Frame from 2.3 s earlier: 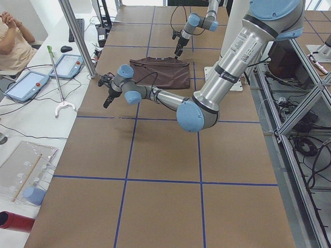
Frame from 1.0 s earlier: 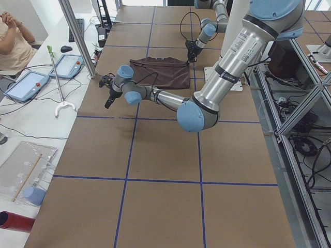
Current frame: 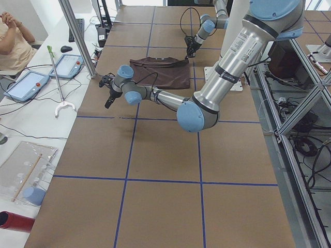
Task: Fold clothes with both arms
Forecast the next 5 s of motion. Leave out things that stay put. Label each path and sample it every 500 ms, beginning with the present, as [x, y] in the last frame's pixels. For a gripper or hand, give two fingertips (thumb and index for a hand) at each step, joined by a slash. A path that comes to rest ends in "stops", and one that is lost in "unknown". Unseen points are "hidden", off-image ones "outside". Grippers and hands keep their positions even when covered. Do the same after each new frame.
human hand on the left: [8, 19]/[10, 16] [8, 19]/[10, 16] [8, 19]/[10, 16] [8, 19]/[10, 16] [8, 19]/[10, 16] [8, 19]/[10, 16] [8, 19]/[10, 16] [7, 19]/[9, 15] [5, 18]/[6, 14] [4, 18]/[4, 14] [4, 17]/[3, 13]
robot's left gripper: [107, 108]/[114, 99] [107, 107]/[114, 98] [108, 107]/[114, 98] [108, 107]/[115, 98] [109, 107]/[116, 98] [110, 107]/[117, 98] [110, 107]/[117, 98] [117, 101]/[122, 91] [149, 87]/[151, 76] [180, 81]/[177, 70] [189, 84]/[185, 76]
robot's right gripper: [186, 60]/[186, 60] [187, 58]/[187, 58] [188, 59]/[187, 55] [182, 60]/[181, 53] [177, 64]/[176, 57] [176, 62]/[175, 54] [174, 57]/[173, 49] [173, 51]/[172, 43] [175, 46]/[175, 42] [174, 43]/[176, 42] [173, 43]/[175, 42]

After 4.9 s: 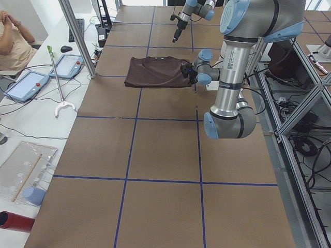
robot's left gripper: [189, 83]/[185, 75] [189, 86]/[186, 79] [189, 86]/[186, 79] stops
robot's right gripper: [173, 43]/[175, 42] [173, 43]/[175, 41] [173, 43]/[175, 41] [173, 43]/[175, 41] [172, 43]/[175, 41] [172, 43]/[175, 41] [172, 43]/[175, 41] [172, 43]/[175, 41] [172, 43]/[175, 41] [171, 45]/[174, 43] [172, 51]/[177, 48]

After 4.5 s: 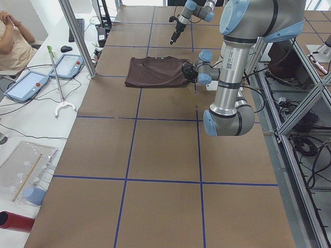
dark brown shirt: [157, 72] [157, 72] [157, 72] [157, 72] [157, 72] [157, 72] [157, 72] [159, 72] [163, 71] [166, 71] [166, 73]
robot's left gripper: [188, 81]/[188, 81] [188, 81]/[188, 80] [187, 80]/[187, 80] [186, 81]/[186, 80] [186, 81]/[186, 81] [186, 81]/[186, 81] [186, 81]/[186, 81] [186, 78]/[186, 78] [189, 70]/[189, 70] [195, 62]/[195, 61] [184, 64]/[184, 64]
robot's right gripper: [171, 45]/[174, 43] [173, 51]/[177, 48] [178, 57]/[182, 53] [181, 60]/[183, 57] [181, 62]/[183, 59] [181, 62]/[183, 60] [182, 62]/[182, 62] [182, 61]/[182, 61] [182, 57]/[183, 57] [190, 43]/[190, 43] [184, 46]/[184, 45]

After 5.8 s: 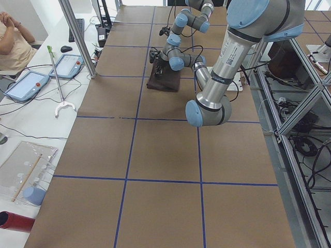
human hand on the left: [6, 18]/[5, 15] [6, 18]/[5, 15] [6, 18]/[5, 15] [8, 18]/[9, 14] [14, 24]/[17, 23] [24, 38]/[29, 42] stops
human hand on the right: [6, 16]/[2, 13] [6, 16]/[2, 13] [6, 16]/[2, 13] [11, 17]/[9, 13] [18, 23]/[17, 20] [24, 33]/[23, 36] [25, 33]/[23, 36] stops
robot's left gripper: [156, 75]/[156, 75] [152, 80]/[152, 80] [149, 82]/[150, 76] [147, 85]/[149, 76] stops
robot's right gripper: [165, 55]/[165, 55] [161, 59]/[162, 59] [159, 60]/[161, 56] [163, 67]/[165, 59] [164, 69]/[164, 61] [160, 67]/[161, 59] [155, 65]/[156, 56] [160, 64]/[160, 56] [165, 65]/[164, 57] [166, 66]/[164, 57] [161, 63]/[160, 54]

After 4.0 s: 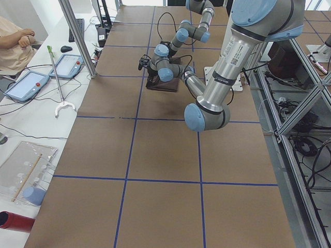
human hand on the left: [24, 38]/[29, 42] [24, 38]/[29, 42] [24, 38]/[29, 42] [24, 38]/[28, 42] [24, 37]/[28, 42] [24, 37]/[28, 41] [24, 36]/[28, 40] [23, 34]/[28, 38] [23, 32]/[28, 34] [22, 29]/[28, 31] [22, 29]/[29, 31]
robot's left gripper: [147, 87]/[150, 77] [147, 87]/[150, 77] [147, 87]/[150, 77] [147, 87]/[150, 77] [148, 87]/[151, 78] [155, 89]/[158, 80] [158, 90]/[161, 82] [154, 90]/[157, 82] [141, 91]/[143, 83] [129, 93]/[132, 85] [128, 91]/[132, 83]
robot's right gripper: [165, 65]/[164, 57] [166, 66]/[164, 57] [162, 63]/[160, 54] [149, 60]/[149, 51] [140, 57]/[141, 48] [139, 50]/[140, 42] [139, 48]/[140, 40] [140, 47]/[140, 40] [140, 47]/[141, 40] [140, 47]/[141, 40] [147, 53]/[147, 45]

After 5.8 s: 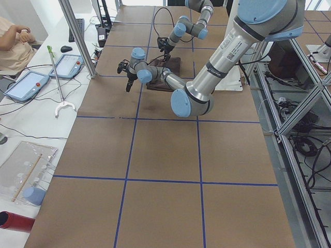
robot's left gripper: [128, 91]/[132, 83] [128, 92]/[132, 83] [128, 93]/[132, 84] [128, 94]/[132, 86] [128, 94]/[132, 86] [129, 93]/[132, 85] [130, 89]/[133, 80] [137, 82]/[140, 73] [139, 80]/[145, 71] [126, 100]/[136, 92] [133, 139]/[141, 126]
robot's right gripper: [163, 62]/[161, 53] [164, 63]/[163, 57] [166, 65]/[165, 59] [165, 65]/[164, 60] [162, 62]/[161, 61] [149, 61]/[149, 61] [143, 57]/[143, 55] [138, 45]/[139, 40] [141, 25]/[141, 19] [155, 8]/[153, 3] [172, 8]/[171, 3]

